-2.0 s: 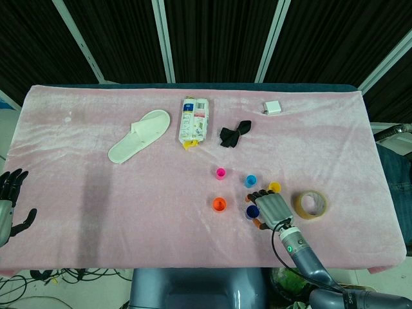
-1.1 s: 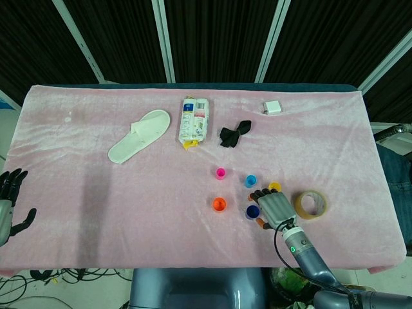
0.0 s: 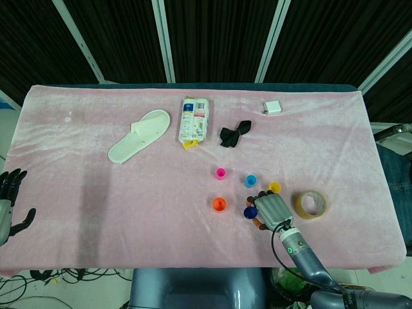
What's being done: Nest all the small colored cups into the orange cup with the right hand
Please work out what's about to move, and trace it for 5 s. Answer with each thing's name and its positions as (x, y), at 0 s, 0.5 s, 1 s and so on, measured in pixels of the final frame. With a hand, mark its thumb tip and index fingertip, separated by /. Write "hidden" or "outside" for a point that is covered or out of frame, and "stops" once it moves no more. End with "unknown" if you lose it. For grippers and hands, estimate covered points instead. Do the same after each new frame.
dark blue cup: (250, 212) (239, 205) (225, 202) (221, 203) stops
yellow cup: (274, 188) (274, 188) (274, 188) (274, 188) (274, 188) (274, 188) hidden (274, 188) (274, 188) (275, 189) (263, 188)
right robot hand: (254, 220)/(248, 205) (243, 212)/(236, 198) (229, 209)/(223, 196) (225, 210)/(219, 196) (227, 212)/(218, 195) (234, 205)/(223, 185) (257, 198)/(249, 176) (271, 197)/(264, 176) (273, 197)/(267, 179) (273, 195)/(270, 183) (261, 194)/(258, 182)

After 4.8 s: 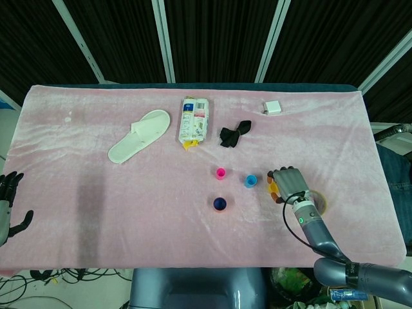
yellow cup: (274, 187) (247, 188) (232, 195) (221, 201) stops
light blue cup: (250, 181) hidden hidden (250, 181) (250, 181) (250, 181) hidden (250, 181) (251, 182) (247, 180) (227, 193)
right robot hand: (272, 194)/(269, 182) (245, 195)/(241, 183) (231, 202)/(226, 190) (220, 208)/(215, 196) (224, 209)/(217, 195) (231, 201)/(220, 179) (242, 190)/(233, 168) (250, 189)/(242, 169) (251, 189)/(247, 176) (247, 187)/(243, 174) (227, 199)/(222, 187)

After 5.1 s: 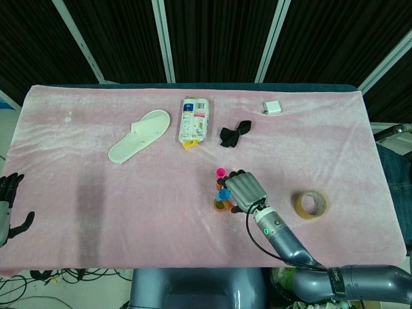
light blue cup: (223, 195) (221, 201) (225, 203) (222, 203) stops
pink cup: (221, 174) (221, 174) (221, 174) (221, 174) (221, 174) (221, 174) (221, 175) (219, 176) (222, 190) (224, 200) (225, 204)
left robot hand: (33, 212)/(24, 175) (32, 212)/(23, 174) (32, 212)/(23, 174) (31, 212)/(22, 174) (29, 211)/(19, 173) stops
right robot hand: (223, 201)/(218, 189) (223, 208)/(216, 196) (226, 209)/(220, 197) (226, 200)/(216, 179) (226, 190)/(215, 166) (223, 184)/(216, 164) (221, 181)/(218, 170) (220, 182)/(216, 171) (223, 197)/(218, 185) (226, 207)/(220, 196) (227, 210)/(221, 199)
human hand: outside outside outside outside outside outside (400, 160)/(404, 170) (383, 159)/(384, 167) (379, 164)/(377, 172) (378, 166)/(373, 174) (380, 165)/(376, 171)

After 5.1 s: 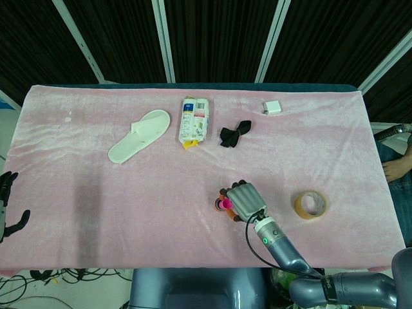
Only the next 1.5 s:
right robot hand: (227, 211)/(221, 199) (234, 213)/(219, 182) (270, 201)/(261, 162) (333, 220)/(336, 179)

